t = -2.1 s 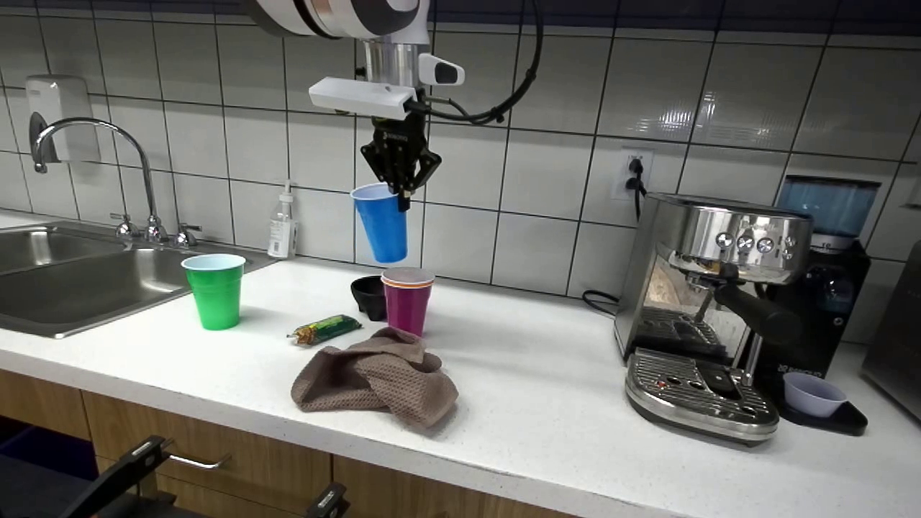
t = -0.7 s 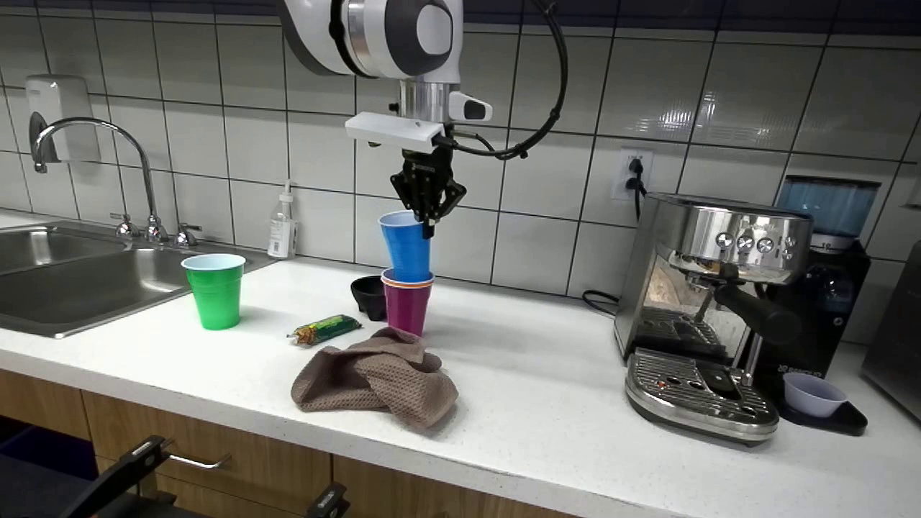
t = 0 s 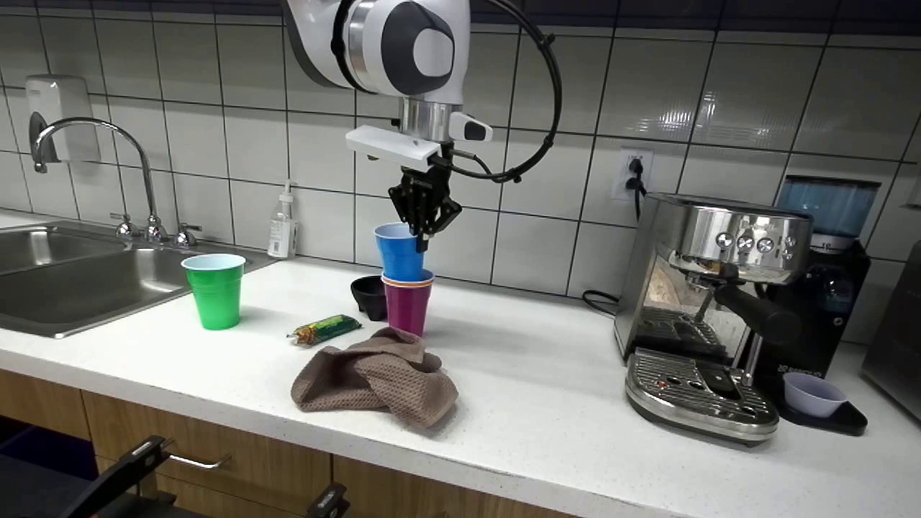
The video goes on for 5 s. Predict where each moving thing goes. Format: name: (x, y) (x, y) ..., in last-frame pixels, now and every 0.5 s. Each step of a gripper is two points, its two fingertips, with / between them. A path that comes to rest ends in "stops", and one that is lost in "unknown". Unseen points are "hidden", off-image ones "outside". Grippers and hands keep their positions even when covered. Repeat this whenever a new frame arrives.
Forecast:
blue plastic cup: (403, 259) (405, 274) (407, 287) (408, 291) (410, 298) stops
gripper: (422, 253)/(420, 252) (423, 266)/(421, 266) (427, 282)/(425, 281) (428, 284)/(427, 283) (438, 285)/(419, 277) (445, 273)/(404, 258) (425, 244)/(379, 232) (399, 242)/(346, 236) (357, 243)/(300, 238) (347, 244)/(289, 239) (339, 245)/(281, 241)

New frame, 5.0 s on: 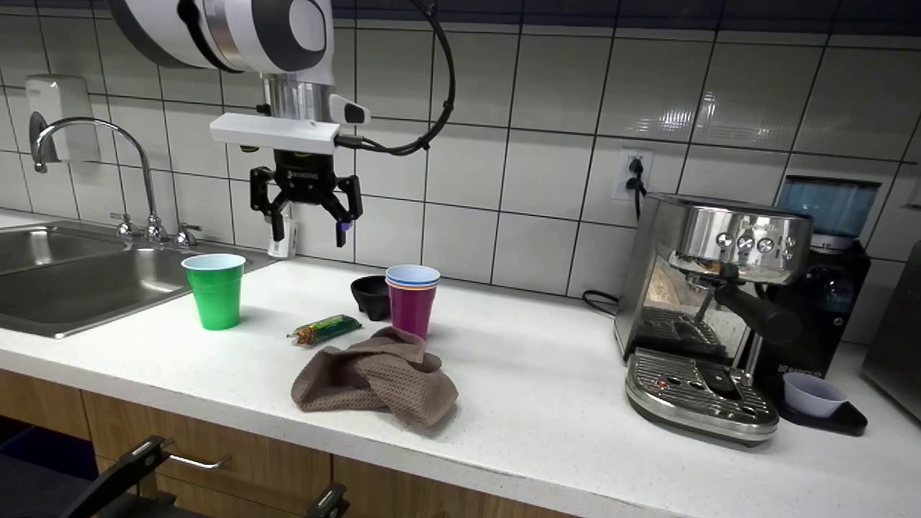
gripper: (339, 245)/(281, 241) (305, 241)/(245, 236) (286, 237)/(227, 231) (288, 244)/(232, 239) (287, 249)/(232, 245) (283, 256)/(229, 253) (276, 267)/(221, 264) (266, 276)/(226, 274) (248, 279)/(240, 279) (244, 278)/(241, 278) (246, 267)/(243, 266)

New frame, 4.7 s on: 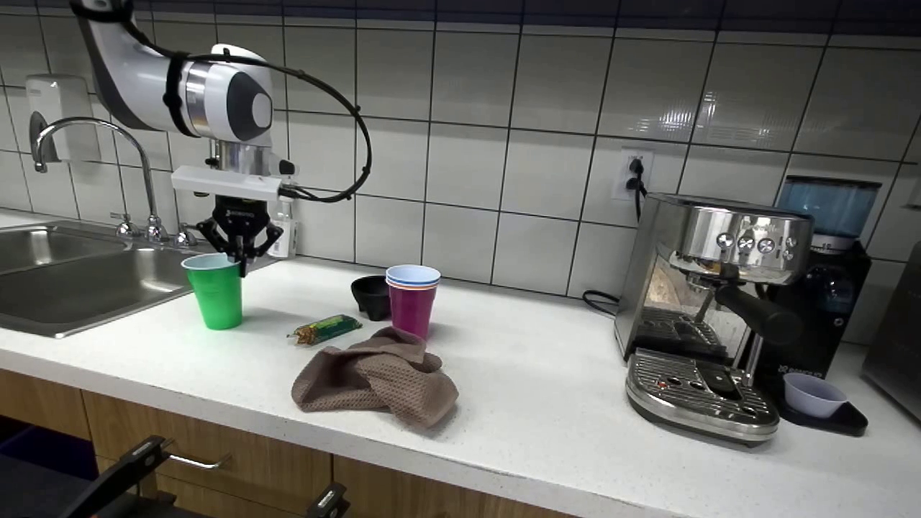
green plastic cup: (217, 289) (229, 270) (240, 251) (253, 234) (275, 227) (301, 223) (325, 222) (348, 219) (363, 216) (379, 221) (394, 226)
gripper: (243, 276)/(241, 276) (250, 260)/(247, 259) (265, 238)/(263, 237) (278, 224)/(275, 223) (302, 221)/(300, 220) (325, 215)/(323, 215) (346, 215)/(344, 214) (372, 211)/(370, 210) (385, 206)/(383, 205) (405, 215)/(403, 214) (417, 216)/(415, 215)

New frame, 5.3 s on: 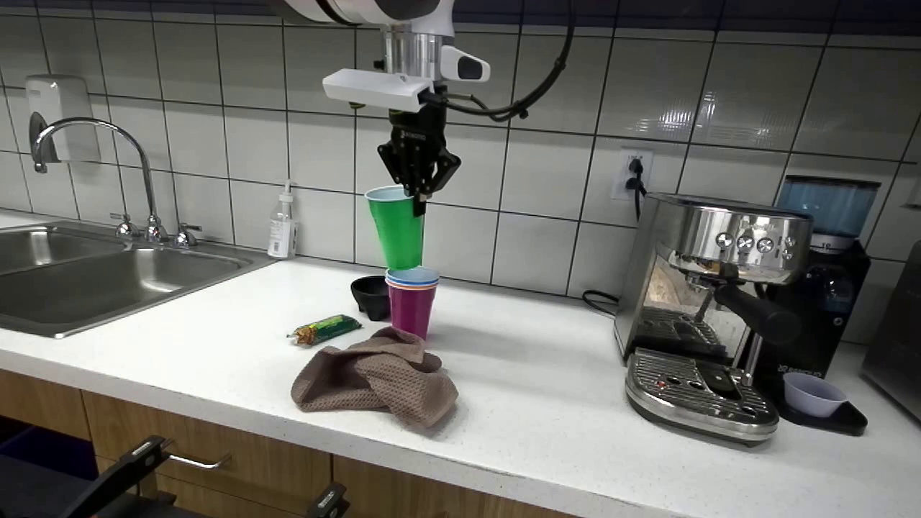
green plastic cup: (397, 227) (401, 229) (407, 233) (409, 241) (410, 250) (410, 258) (412, 269) (413, 285) (413, 298) stops
gripper: (420, 216)/(417, 215) (423, 217)/(421, 217) (429, 223)/(427, 222) (429, 232)/(427, 232) (430, 242)/(428, 241) (429, 251)/(427, 251) (429, 265)/(427, 264) (433, 270)/(429, 268) (445, 272)/(419, 260) (448, 268)/(408, 251) (439, 260)/(395, 247)

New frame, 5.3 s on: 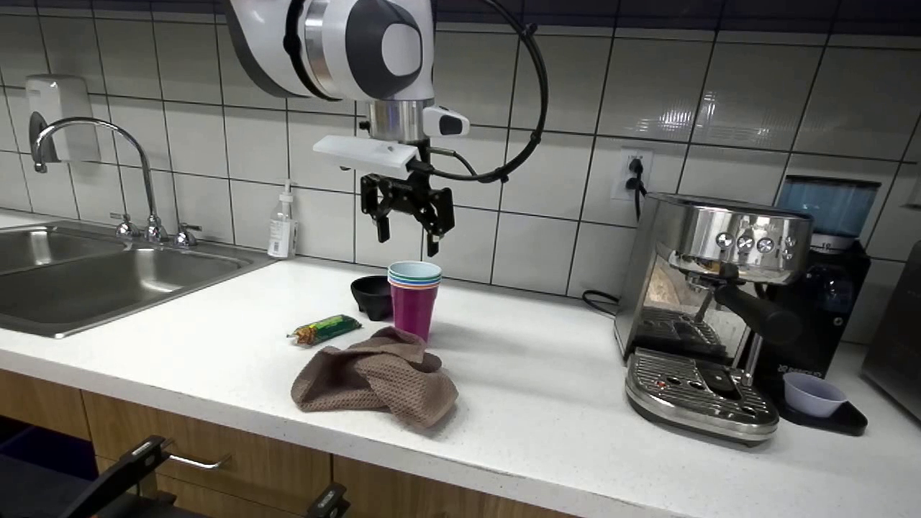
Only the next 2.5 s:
gripper: (432, 254)/(385, 243) (413, 245)/(359, 236) (411, 238)/(349, 231) (431, 239)/(365, 233) stops

